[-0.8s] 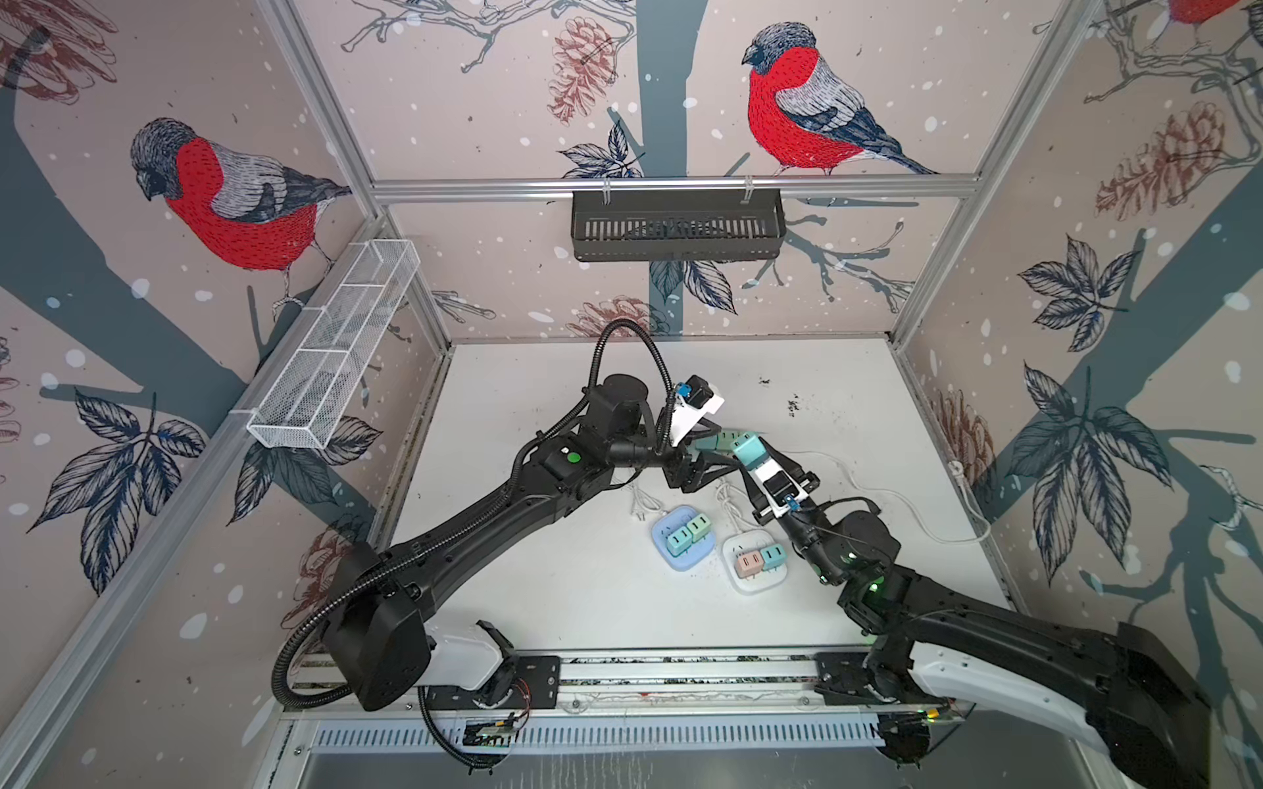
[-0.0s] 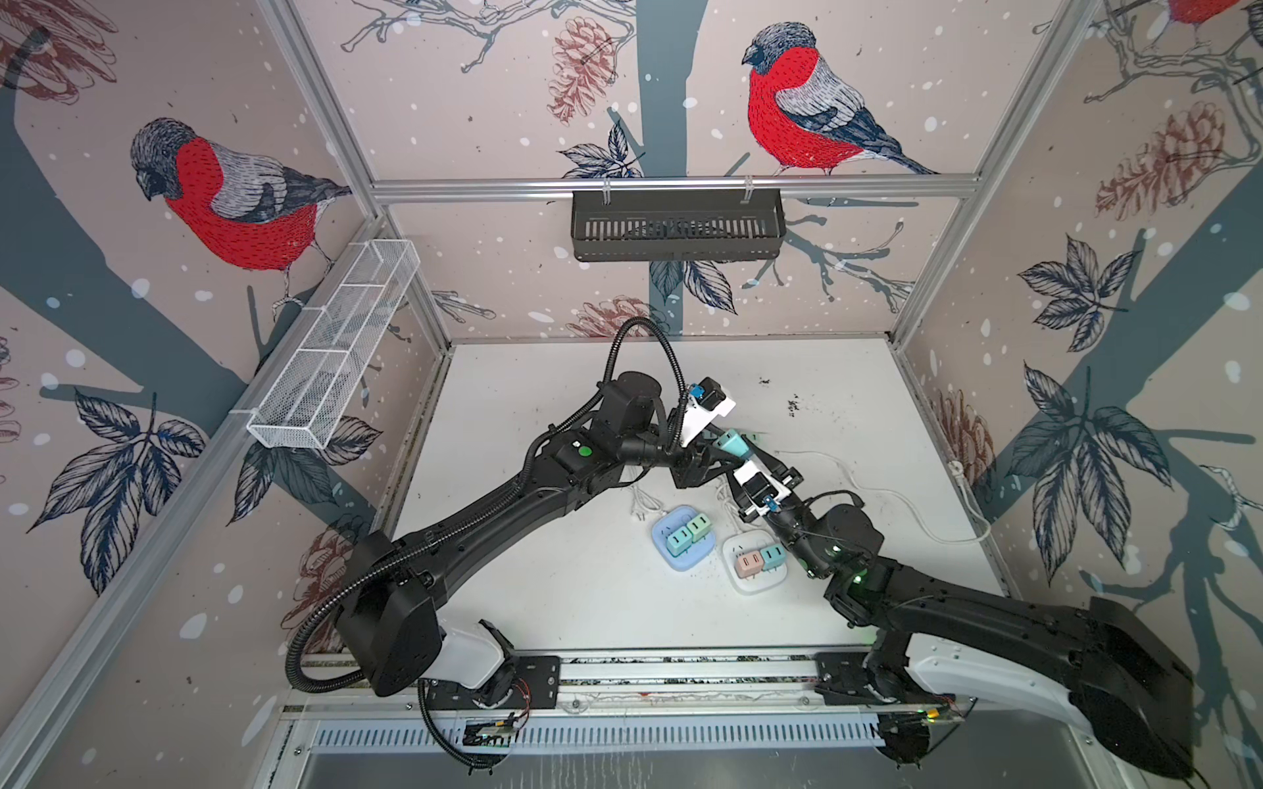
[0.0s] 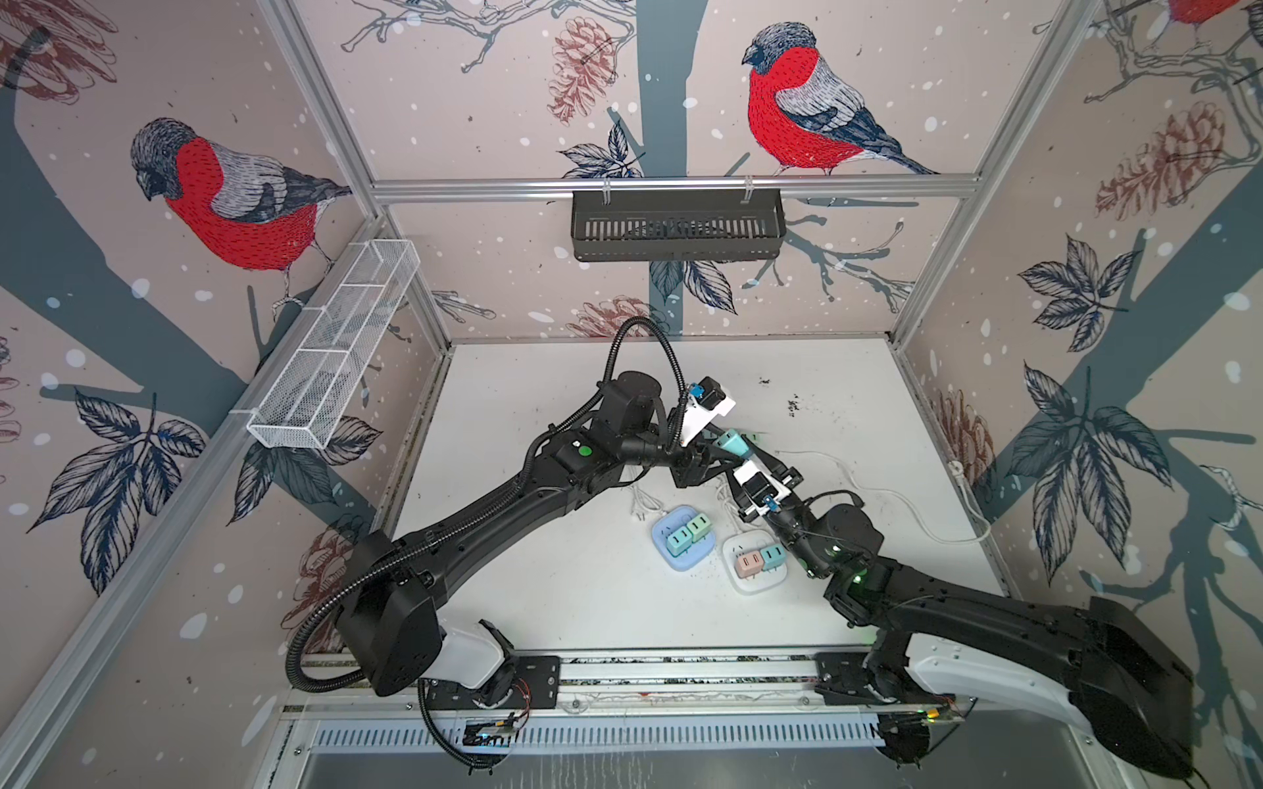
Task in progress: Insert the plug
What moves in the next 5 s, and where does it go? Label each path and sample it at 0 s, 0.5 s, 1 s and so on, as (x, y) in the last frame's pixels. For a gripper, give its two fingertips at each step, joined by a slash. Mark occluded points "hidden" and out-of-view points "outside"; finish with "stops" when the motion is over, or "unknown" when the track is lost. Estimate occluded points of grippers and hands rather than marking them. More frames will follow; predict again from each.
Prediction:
teal plug: (732, 446) (725, 439) (712, 437) (693, 439) stops
left gripper: (736, 458)/(728, 436) (728, 450)/(721, 431) (713, 447)/(710, 429) (693, 448)/(693, 431) (682, 449)/(683, 431) (681, 448)/(683, 430) (681, 448)/(683, 430) (684, 446)/(684, 428) stops
right gripper: (724, 456)/(746, 436) (720, 461)/(763, 428) (749, 461)/(804, 436) (795, 456)/(852, 454) (812, 452)/(867, 457) stops

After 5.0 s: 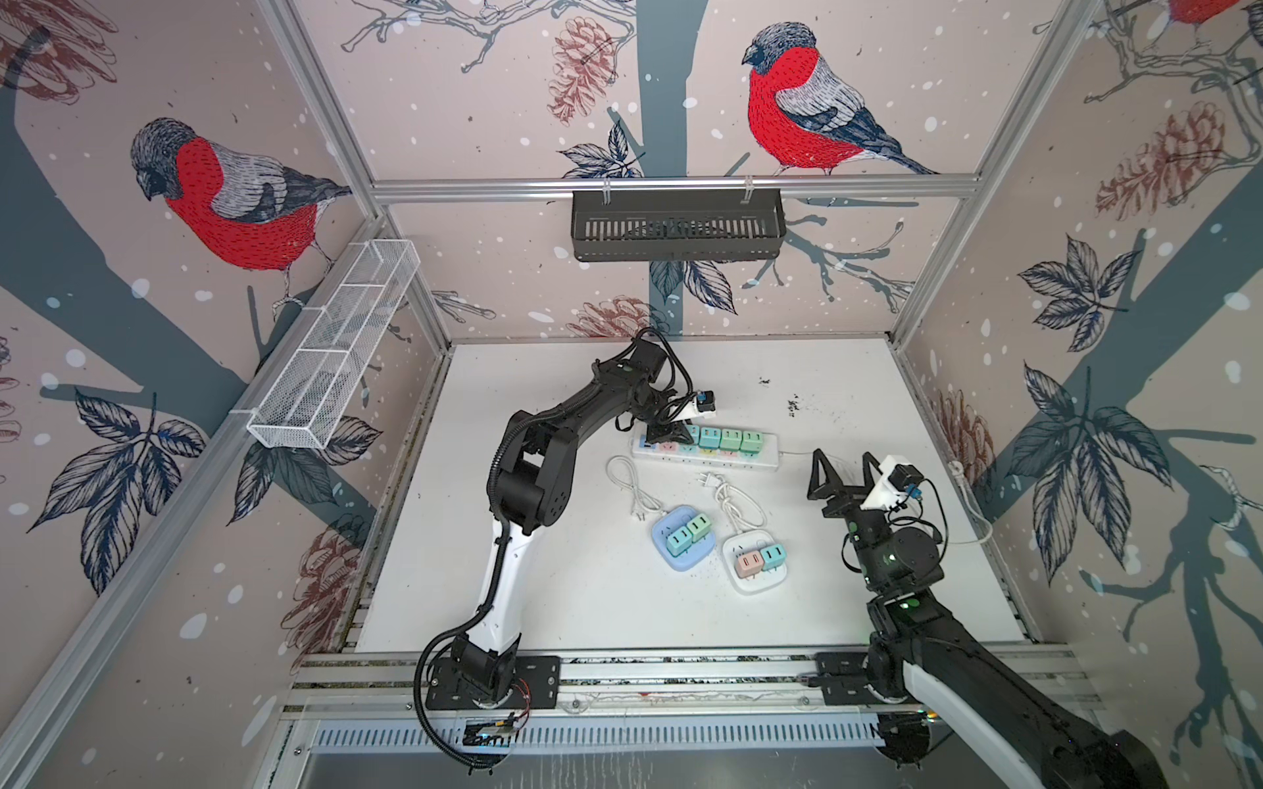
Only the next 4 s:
left gripper: (693, 442)/(689, 424) (693, 442)/(689, 424) (692, 439)/(686, 419) (672, 423)/(647, 388) (570, 431)/(510, 425) (533, 450)/(480, 456) (531, 434)/(480, 445) stops
right gripper: (815, 448)/(868, 452) (815, 448)/(868, 452) (816, 448)/(869, 452) (824, 447)/(877, 453) (860, 441)/(910, 457) (856, 426)/(910, 428) (839, 440)/(887, 428) (835, 435)/(883, 418) (833, 432)/(884, 413)

